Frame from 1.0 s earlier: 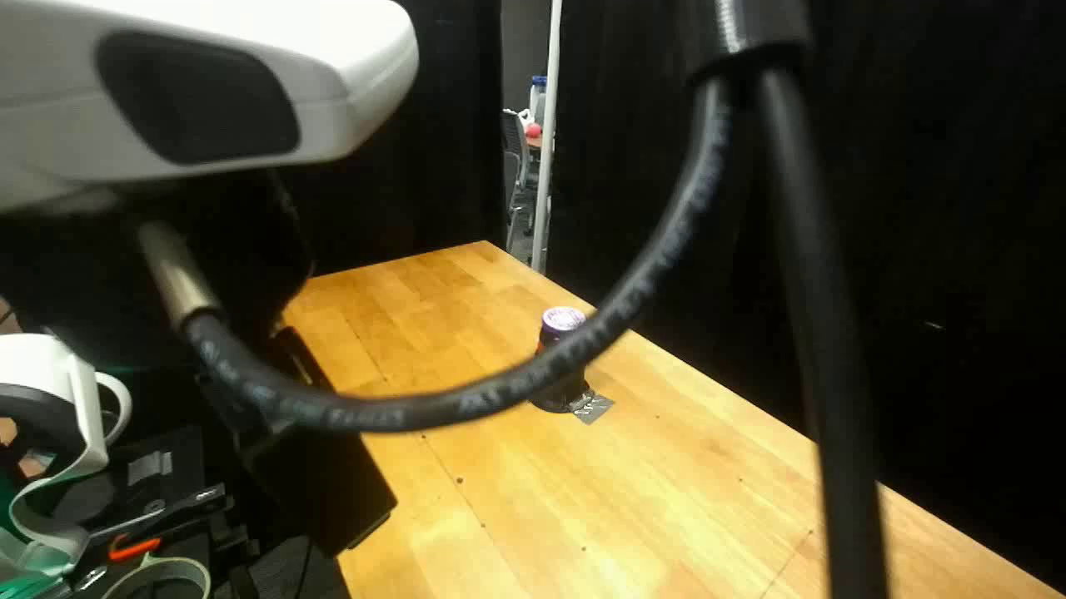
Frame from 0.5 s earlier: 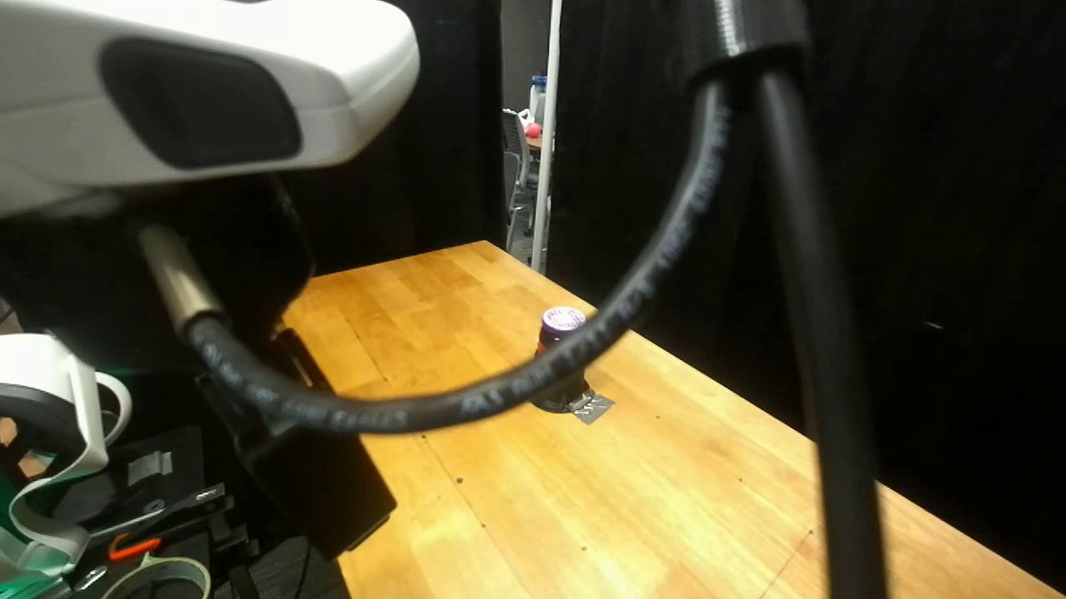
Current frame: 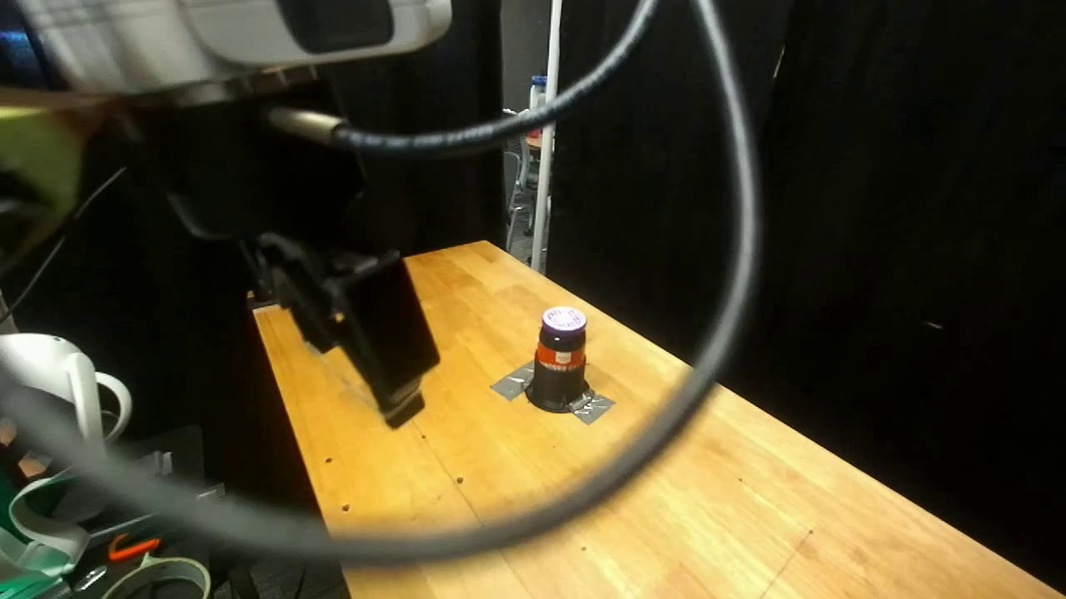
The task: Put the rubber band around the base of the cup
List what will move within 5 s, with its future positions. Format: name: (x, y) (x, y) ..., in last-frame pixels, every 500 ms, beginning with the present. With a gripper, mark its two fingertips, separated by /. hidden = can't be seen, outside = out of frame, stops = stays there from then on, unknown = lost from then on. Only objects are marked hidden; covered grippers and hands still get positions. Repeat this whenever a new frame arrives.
thin rubber band: (356, 381) (421, 348) (486, 314) (548, 284) (570, 296) (579, 315) (572, 325) (564, 335) (554, 351) stops
gripper: (405, 423)/(332, 357) (454, 299)/(398, 280) (529, 289)/(483, 271) (575, 297)/(530, 278) (594, 309)/(550, 290) (603, 328)/(559, 307) (603, 337)/(559, 317) (588, 348)/(544, 323) (569, 371)/(526, 340) (556, 371)/(534, 354) (524, 338)/(522, 337)

